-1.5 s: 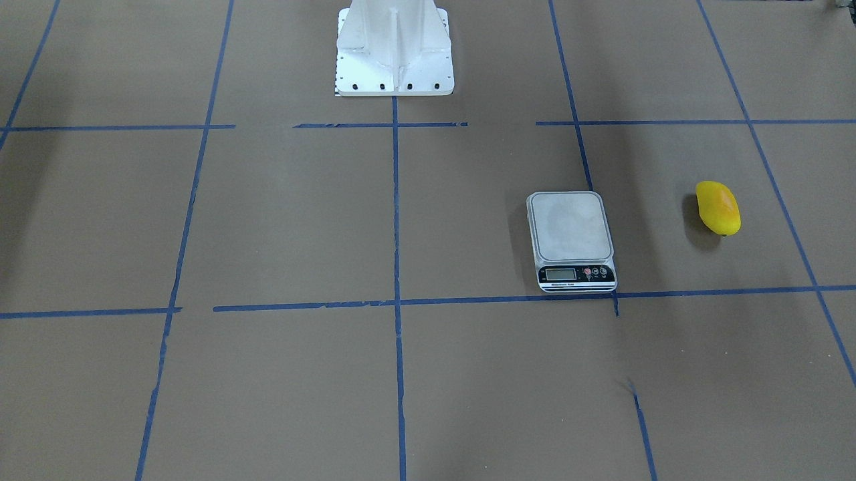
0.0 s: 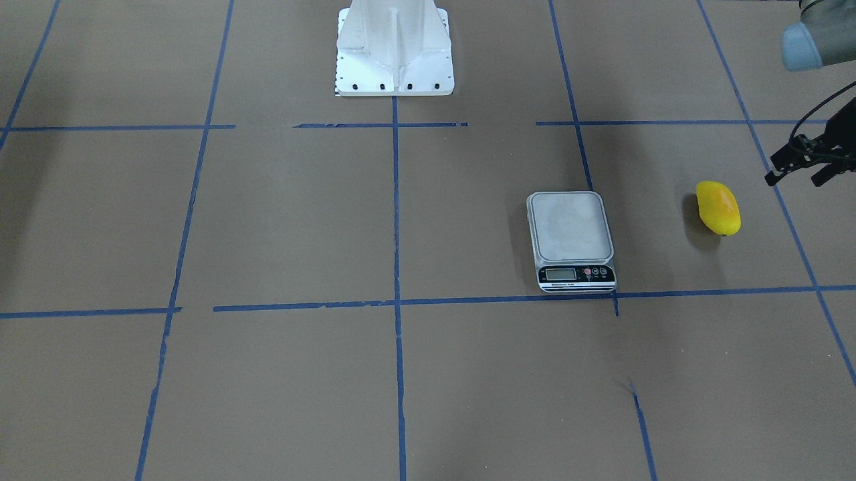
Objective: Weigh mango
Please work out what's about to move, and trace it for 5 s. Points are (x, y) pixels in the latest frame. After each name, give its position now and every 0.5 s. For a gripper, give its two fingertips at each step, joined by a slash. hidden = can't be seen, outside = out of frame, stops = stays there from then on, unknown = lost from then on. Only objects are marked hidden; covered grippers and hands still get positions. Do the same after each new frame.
yellow mango: (718, 208) (718, 208) (718, 208) (712, 204) (704, 198) (686, 197) (632, 210) (591, 222) (590, 229) stops
robot's left gripper: (819, 184)/(772, 184) (764, 197)/(720, 191) (744, 211)/(701, 205) (736, 215)/(704, 210) (725, 198)/(696, 192) (700, 207)/(668, 205) (624, 219)/(594, 219) (601, 230)/(572, 230) (608, 237)/(569, 236) (648, 231)/(599, 227) (791, 219)/(732, 211)

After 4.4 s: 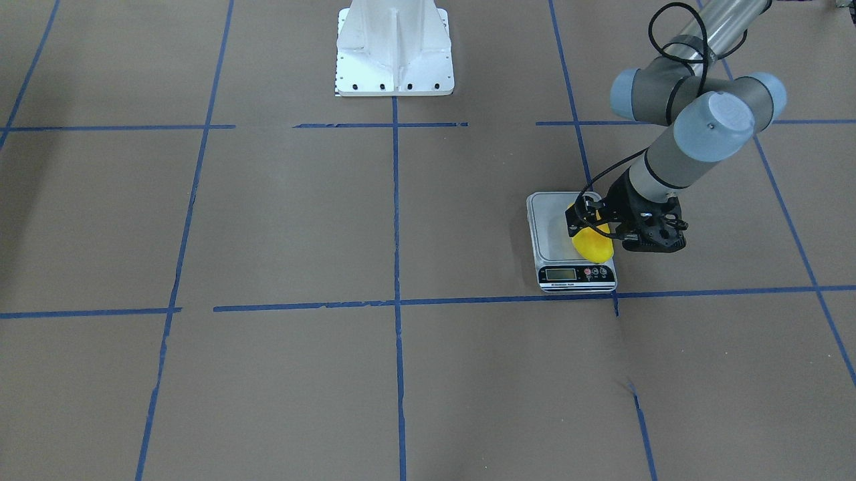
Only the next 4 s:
robot's left gripper: (627, 234)/(580, 231) (744, 222)/(688, 216) outside/(840, 193) outside outside stops

